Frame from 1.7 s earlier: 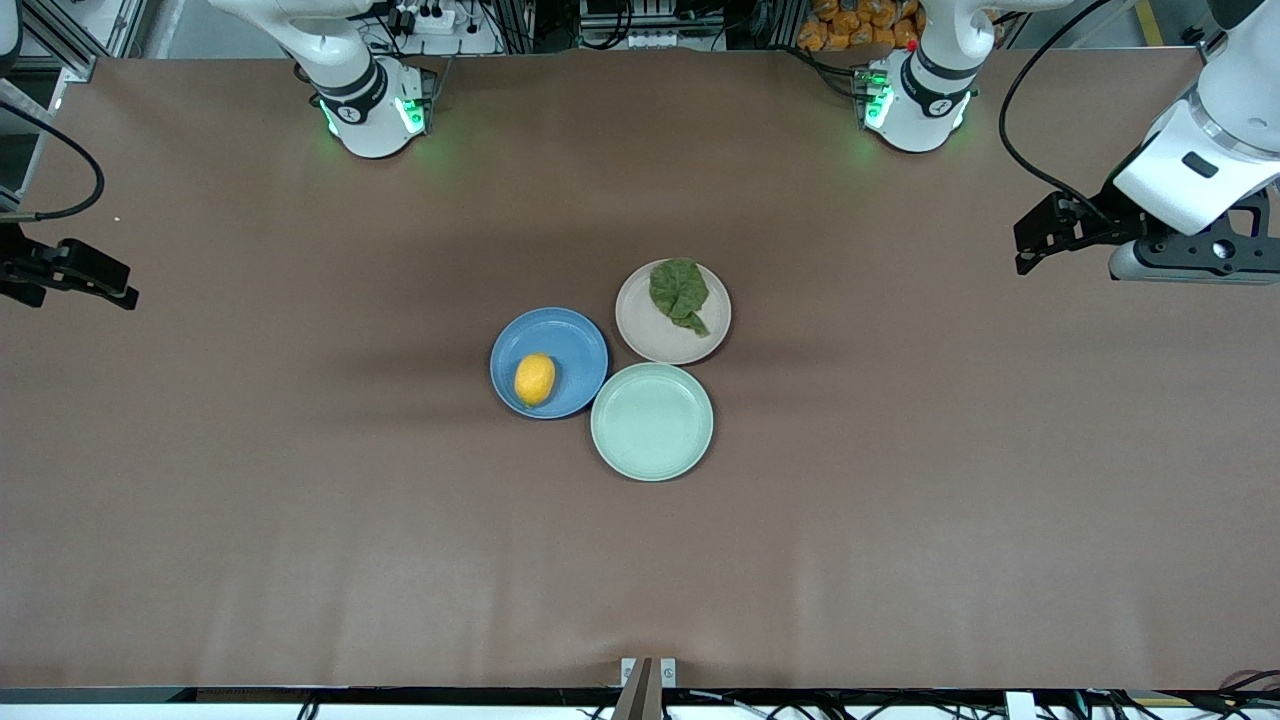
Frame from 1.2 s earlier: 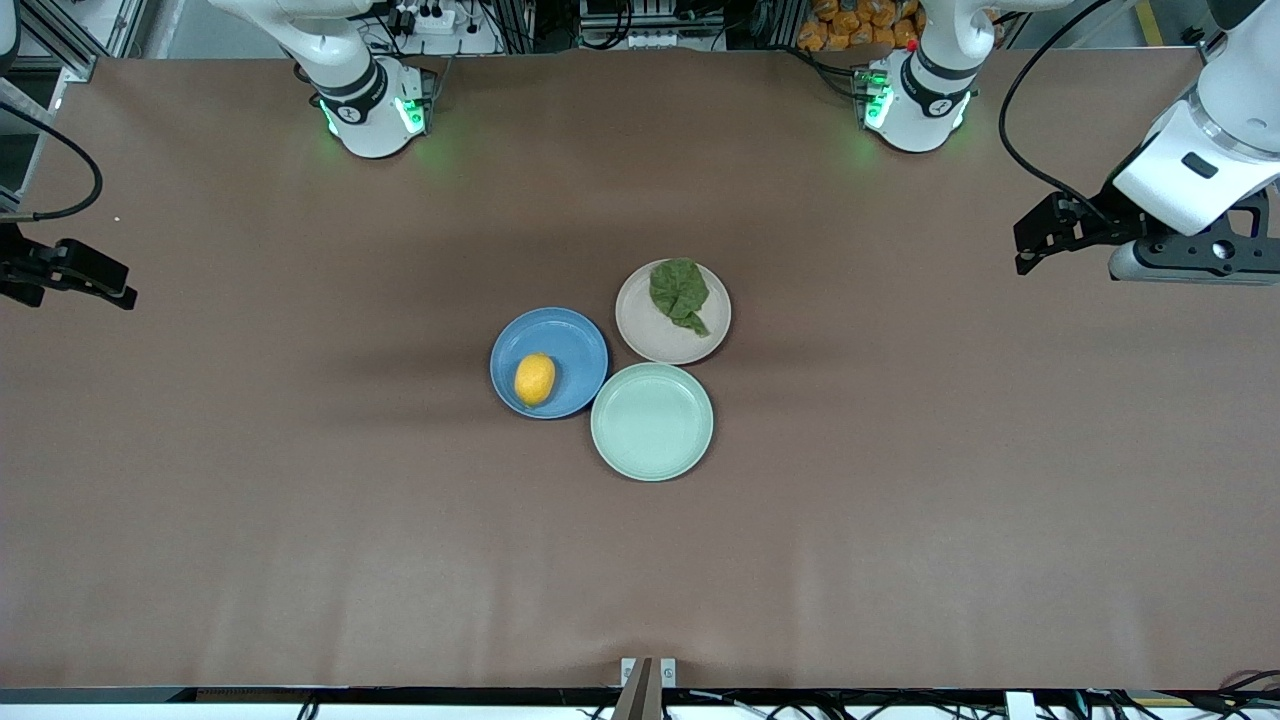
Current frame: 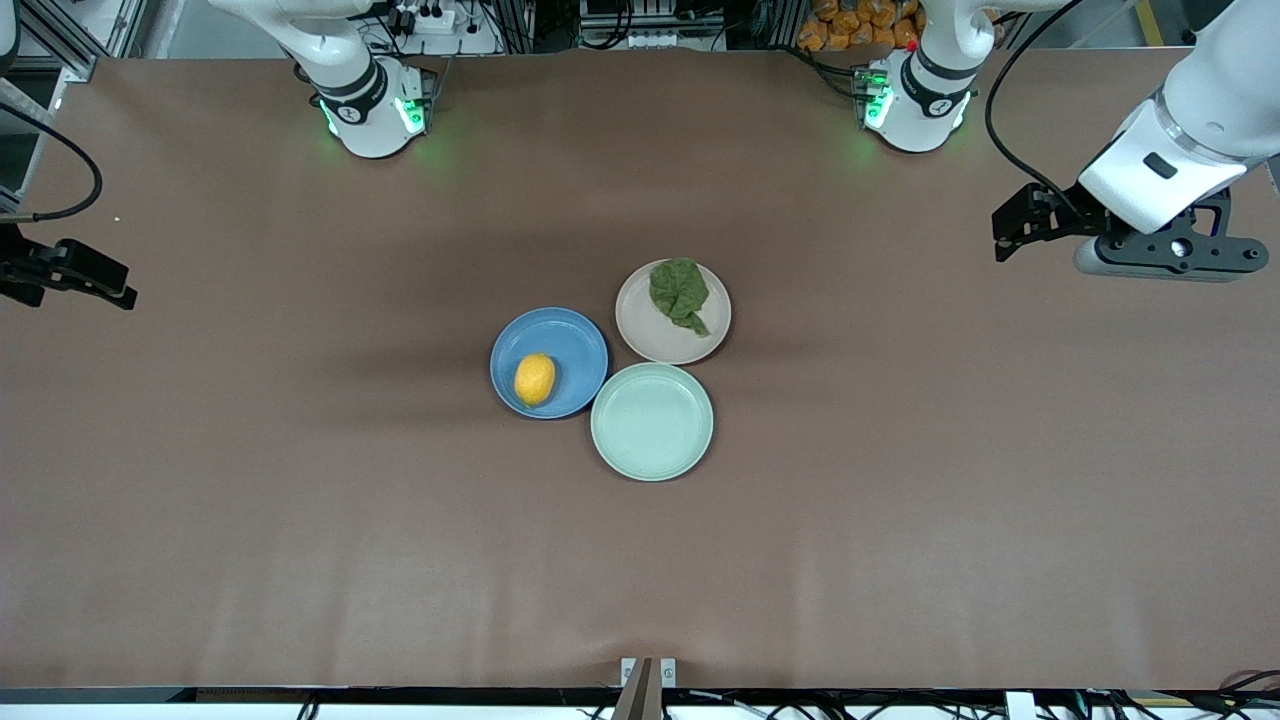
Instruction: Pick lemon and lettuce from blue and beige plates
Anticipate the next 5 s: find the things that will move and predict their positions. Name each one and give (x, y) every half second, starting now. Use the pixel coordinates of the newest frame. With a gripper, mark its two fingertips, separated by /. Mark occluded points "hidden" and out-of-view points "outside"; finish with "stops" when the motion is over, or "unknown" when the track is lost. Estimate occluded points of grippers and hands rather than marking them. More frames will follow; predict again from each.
robot's left gripper: (1000, 257)/(1084, 263) (999, 256)/(1083, 262) (999, 256)/(1082, 261) (972, 257)/(1051, 265) (922, 267)/(997, 279) (842, 288)/(911, 298) (758, 302)/(822, 308) (702, 313)/(760, 315) (675, 316)/(730, 316) (667, 307)/(719, 310) (658, 298)/(708, 301)
robot's right gripper: (46, 299)/(131, 302) (47, 298)/(132, 300) (47, 297)/(132, 300) (47, 298)/(132, 300) (51, 296)/(135, 298) (93, 298)/(171, 297) (198, 329)/(271, 323) (289, 364)/(358, 356) (361, 378)/(424, 374) (415, 372)/(474, 374) (462, 373)/(518, 380)

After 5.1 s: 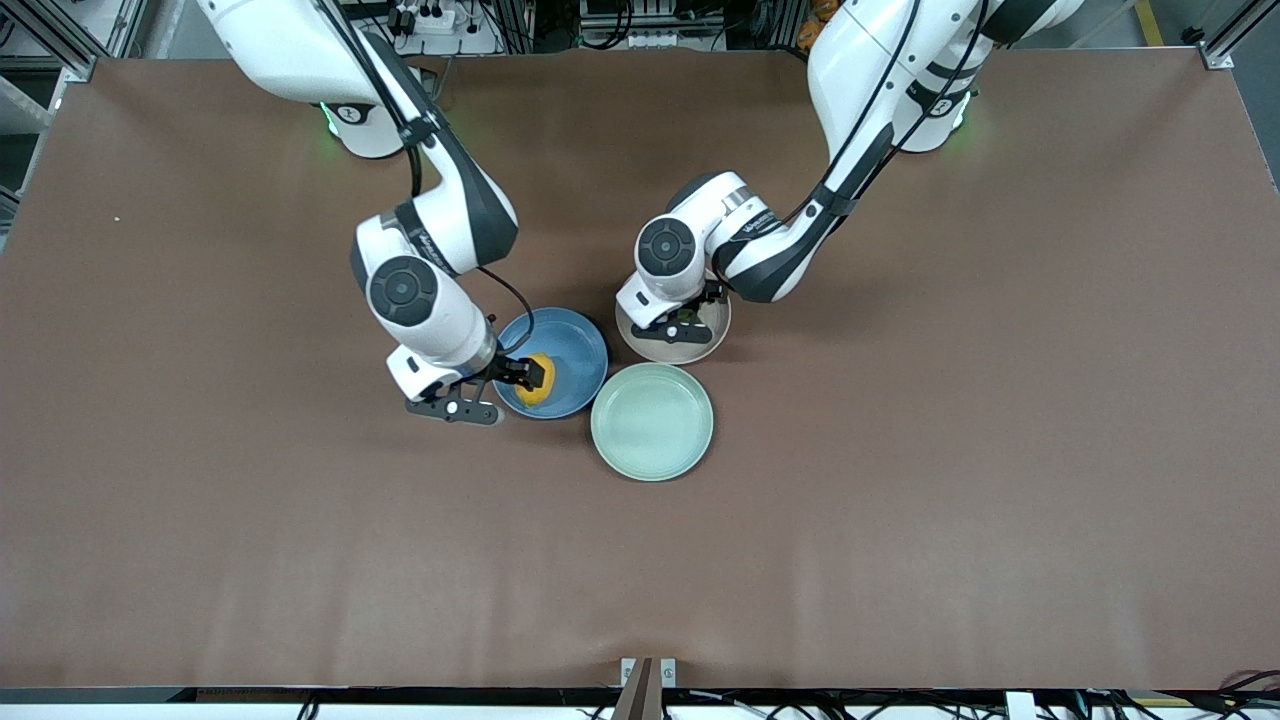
yellow lemon: (534, 378) (534, 378) (534, 378) (534, 378) (533, 379) (511, 383) (451, 386) (392, 390) (333, 393) (293, 394) (294, 396)
green lettuce leaf: (680, 296) (680, 296) (677, 296) (674, 297) (671, 302) (693, 322) (757, 352) (821, 382) (881, 408) (917, 421) (919, 430)
robot's left gripper: (656, 295)/(706, 299) (652, 288)/(700, 291) (665, 292)/(686, 293) (670, 296)/(671, 296) (660, 300)/(662, 300) (672, 317)/(673, 317) (725, 341)/(727, 341) (793, 375)/(795, 375) (851, 398)/(852, 397) (919, 418)/(920, 418) (915, 418)/(917, 418)
robot's right gripper: (474, 377)/(528, 384) (492, 376)/(543, 385) (511, 372)/(561, 381) (514, 378)/(563, 387) (522, 383)/(553, 389) (512, 379)/(544, 386) (452, 387)/(486, 391) (384, 397)/(420, 395) (322, 396)/(358, 391) (278, 397)/(314, 391) (285, 400)/(320, 395)

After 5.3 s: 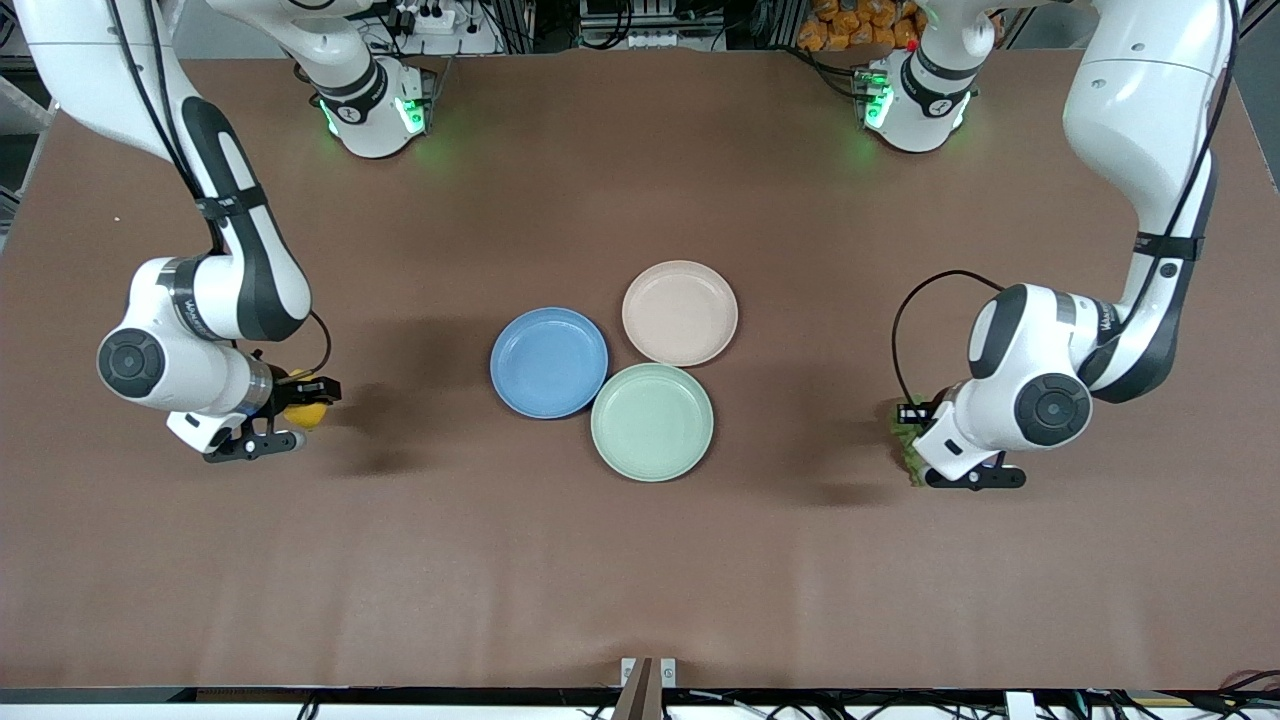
robot's left gripper: (910, 416)/(941, 416) (901, 411)/(961, 411) (888, 383)/(950, 384) (918, 340)/(979, 340) (952, 330)/(1021, 330) (988, 296)/(1065, 297) (1014, 261)/(1098, 263) (1022, 244)/(1109, 246) stops
robot's right gripper: (295, 405)/(329, 399) (298, 404)/(331, 398) (308, 402)/(340, 396) (316, 402)/(347, 397) (283, 400)/(333, 393) (247, 397)/(302, 391) (204, 392)/(264, 384) (160, 372)/(226, 364) (110, 342)/(181, 336) (61, 305)/(139, 300) (50, 265)/(130, 258)

